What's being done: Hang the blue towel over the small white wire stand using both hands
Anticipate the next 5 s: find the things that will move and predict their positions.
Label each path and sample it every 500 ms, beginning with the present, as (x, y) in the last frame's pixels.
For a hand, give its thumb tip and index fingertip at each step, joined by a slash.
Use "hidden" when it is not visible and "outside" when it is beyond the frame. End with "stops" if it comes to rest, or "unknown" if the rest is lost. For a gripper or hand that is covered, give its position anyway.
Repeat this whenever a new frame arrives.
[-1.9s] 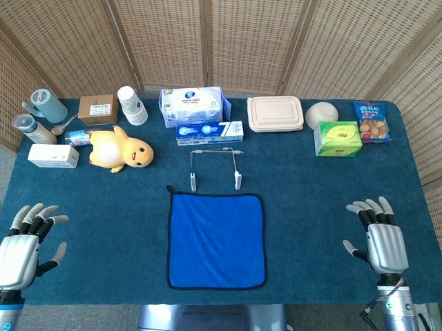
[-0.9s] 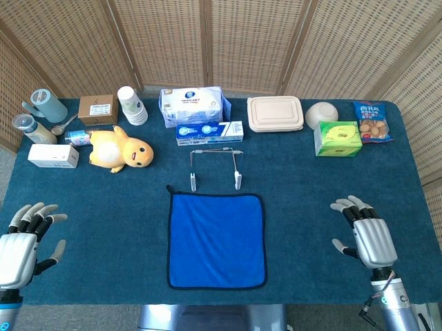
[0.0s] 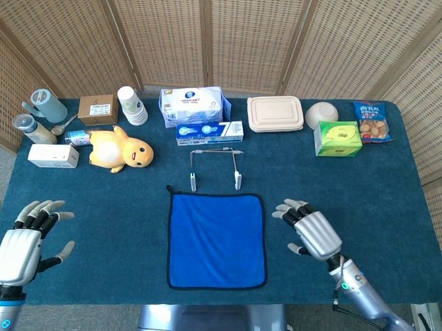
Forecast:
left robot hand: (73, 242)/(73, 215) (75, 241)/(75, 214) (76, 241)/(78, 214) (78, 240)/(80, 214) (79, 240)/(80, 214) (81, 241)/(83, 215) (80, 241)/(82, 215) (77, 241)/(77, 215) (74, 241)/(74, 215) stops
right robot hand: (289, 246)/(273, 214) (260, 257)/(238, 234) (257, 248)/(234, 227) (260, 239)/(236, 219) (264, 234)/(240, 215) (269, 234)/(245, 215) (267, 237)/(243, 217) (262, 237)/(235, 219) (256, 237)/(228, 217) (245, 233)/(223, 218) (240, 234)/(230, 229)

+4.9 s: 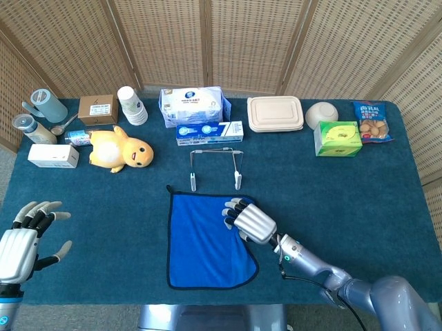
left robot hand: (70, 241)/(70, 215) (73, 240)/(77, 215) (102, 242)/(111, 220) (128, 243)/(142, 225) (144, 243)/(161, 227) (155, 241)/(175, 225) (162, 241)/(183, 224) (167, 241)/(187, 224) (170, 240)/(190, 223) (175, 239)/(193, 224) (179, 237)/(195, 225)
right robot hand: (240, 233)/(229, 228) (241, 235)/(234, 232) (242, 236)/(235, 232) (243, 237)/(236, 233) (243, 236)/(237, 233) (245, 235)/(238, 232) (246, 235)/(239, 231) stops

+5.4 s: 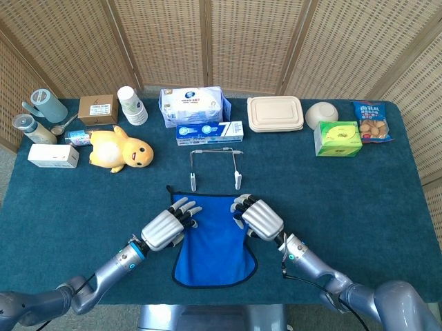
blue towel: (214, 240) (215, 238) (212, 228) (206, 206) (201, 180) (202, 158) (205, 144) (207, 143) (203, 152) (204, 157) (204, 157)
left robot hand: (183, 235)/(196, 226) (181, 232)/(186, 229) (171, 220)/(177, 217) (158, 196)/(167, 191) (154, 165)/(163, 159) (163, 140)/(172, 135) (173, 128)/(182, 122) (174, 124)/(182, 119) (165, 131)/(173, 126) (162, 137)/(169, 132) (163, 137)/(171, 132)
right robot hand: (249, 232)/(242, 228) (252, 231)/(248, 230) (254, 224)/(252, 222) (256, 206)/(253, 202) (252, 181)/(250, 174) (249, 161)/(247, 152) (247, 147)/(245, 138) (250, 145)/(248, 136) (248, 153)/(246, 145) stops

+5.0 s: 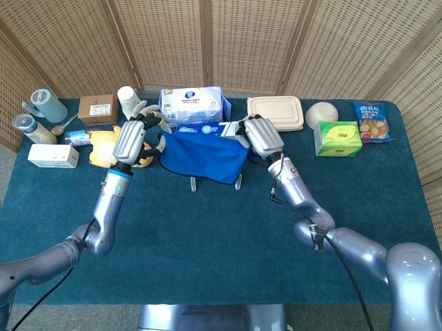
blue towel: (204, 157) (211, 157) (214, 158) (214, 158) (213, 159) (212, 160) (211, 161) (212, 163) (216, 166) stops
left robot hand: (163, 137)/(171, 132) (169, 139)/(177, 134) (172, 140)/(180, 135) (172, 141)/(180, 136) (171, 141)/(178, 137) (169, 142)/(177, 138) (168, 144)/(175, 140) (166, 150)/(173, 134) (162, 158)/(169, 123) (154, 164)/(152, 118) (124, 179)/(116, 131)
right robot hand: (250, 156)/(247, 147) (257, 152)/(254, 144) (260, 151)/(258, 143) (261, 152)/(258, 144) (260, 153)/(257, 145) (259, 154)/(255, 147) (259, 156)/(248, 136) (261, 158)/(241, 118) (263, 157)/(243, 116) (267, 154)/(252, 116) (288, 155)/(281, 122)

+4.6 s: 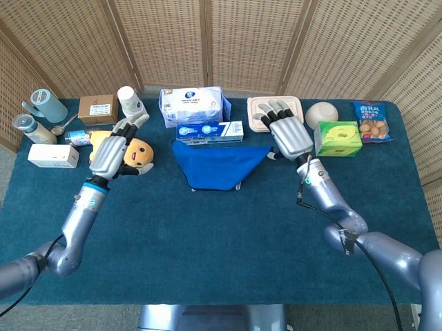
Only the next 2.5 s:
left robot hand: (152, 165)/(148, 117) (117, 183)/(108, 135) (86, 208)/(78, 167) (65, 230)/(60, 194) (58, 246)/(55, 213) (54, 256)/(50, 223)
right robot hand: (268, 154)/(254, 116) (293, 156)/(287, 124) (320, 175)/(317, 150) (344, 193)/(343, 174) (358, 210)/(358, 194) (363, 220)/(363, 205)

